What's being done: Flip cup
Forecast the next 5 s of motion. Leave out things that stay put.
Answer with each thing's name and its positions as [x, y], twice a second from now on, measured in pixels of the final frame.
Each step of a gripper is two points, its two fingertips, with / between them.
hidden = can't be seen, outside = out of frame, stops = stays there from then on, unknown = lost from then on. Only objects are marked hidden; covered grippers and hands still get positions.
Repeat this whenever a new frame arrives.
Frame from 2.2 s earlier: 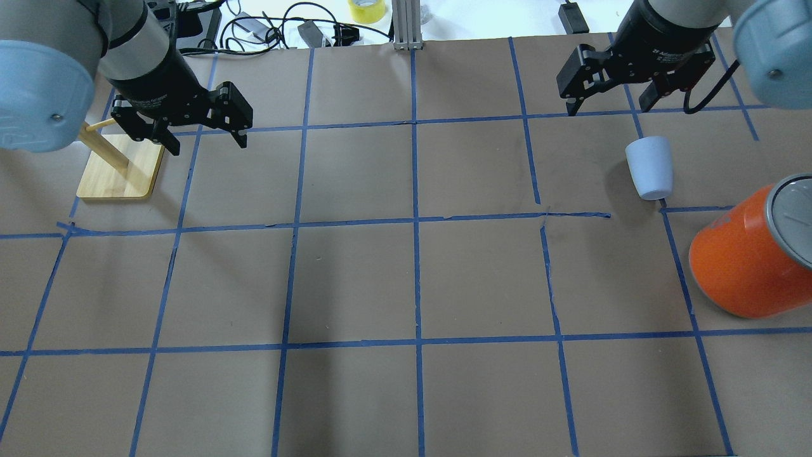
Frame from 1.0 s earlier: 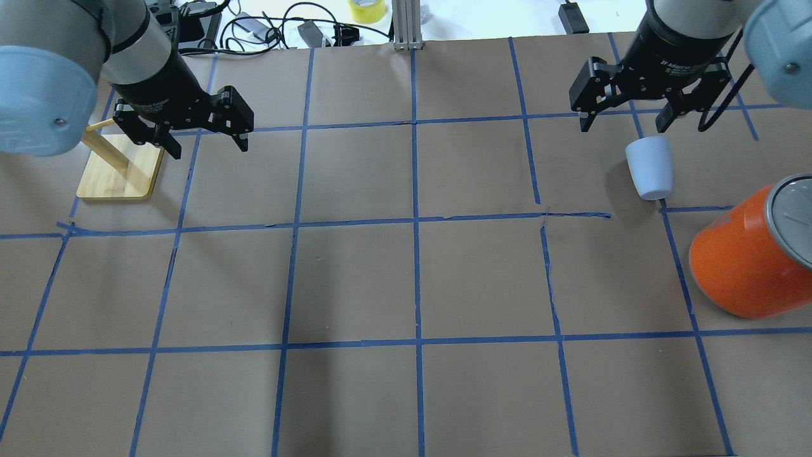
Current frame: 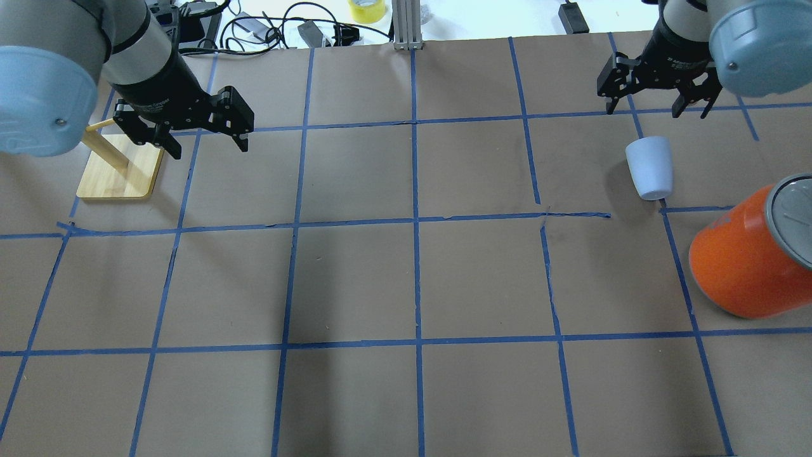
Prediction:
pale blue cup: [650, 168] [650, 168] [650, 168] [650, 168] [650, 168] [656, 169] [656, 169] [654, 169] [653, 169] [632, 158] [561, 152]
robot's right gripper: [611, 109]/[671, 112] [614, 111]/[667, 116] [632, 121]/[682, 125] [627, 138]/[675, 139] [625, 143]/[671, 139] [633, 154]/[677, 150] [632, 156]/[677, 153] [630, 157]/[676, 158] [629, 159]/[671, 160] [611, 147]/[651, 144] [512, 148]/[546, 132]

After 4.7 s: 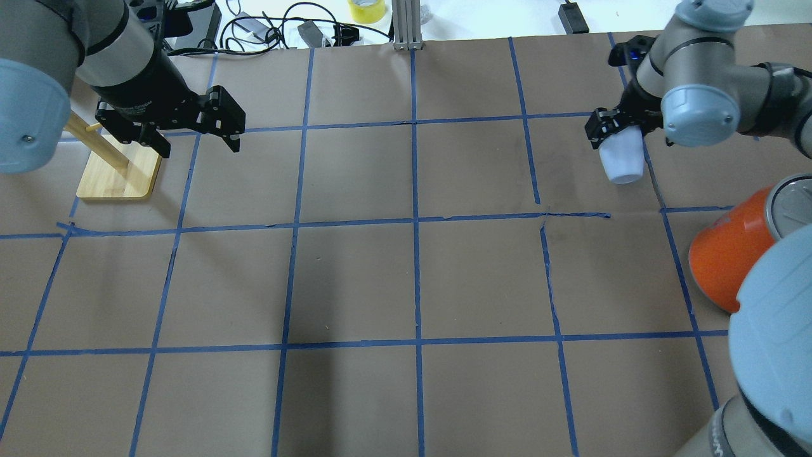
pale blue cup: [622, 154] [529, 157] [438, 186] [397, 201] [385, 208] [384, 210] stops
robot's left gripper: [172, 153]/[235, 146] [173, 155]/[237, 148] [174, 156]/[237, 149] [175, 156]/[237, 149] [177, 157]/[239, 150] [178, 159]/[240, 152] [180, 161]/[241, 155] [180, 162]/[241, 156] [181, 165]/[242, 158] [204, 176]/[260, 168] [254, 176]/[302, 160]
robot's right gripper: [583, 143]/[621, 136] [476, 158]/[508, 138] [410, 195]/[427, 162] [381, 213]/[387, 178] [372, 221]/[373, 185] [373, 225]/[371, 189] [375, 226]/[373, 186] [381, 203]/[381, 159] [432, 176]/[446, 131] [514, 162]/[552, 126] [548, 141]/[607, 119]

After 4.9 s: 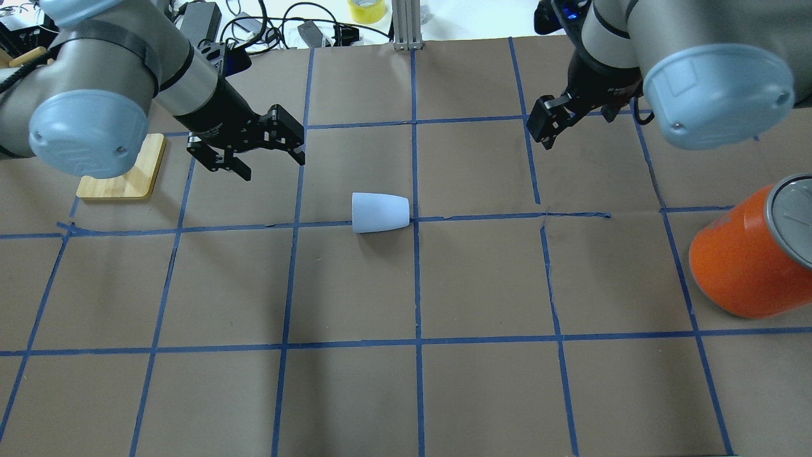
pale blue cup: [379, 212] [379, 212] [379, 212] [379, 212] [380, 213] [378, 210] [350, 191] [301, 153] [254, 137] [235, 147] [239, 156]
robot's left gripper: [248, 175]/[298, 160] [294, 181]/[335, 162] [325, 184]/[362, 166] [338, 200]/[374, 183] [352, 211]/[388, 194] [368, 201]/[380, 193] [360, 176]/[362, 175] [325, 136]/[328, 135] [254, 114]/[257, 114] [248, 136]/[251, 136] [250, 144]/[254, 144]
robot's right gripper: [547, 142]/[603, 118] [557, 136]/[625, 128] [552, 132]/[622, 128] [561, 128]/[630, 119] [567, 121]/[638, 119] stops

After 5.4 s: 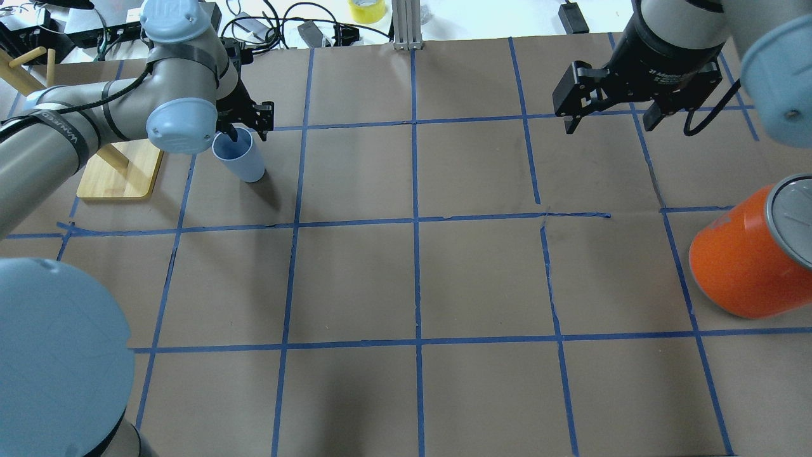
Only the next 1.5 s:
robot's left gripper: [238, 138]/[259, 137] [202, 123]/[253, 120] [170, 127]/[230, 123] [154, 140]/[220, 134]

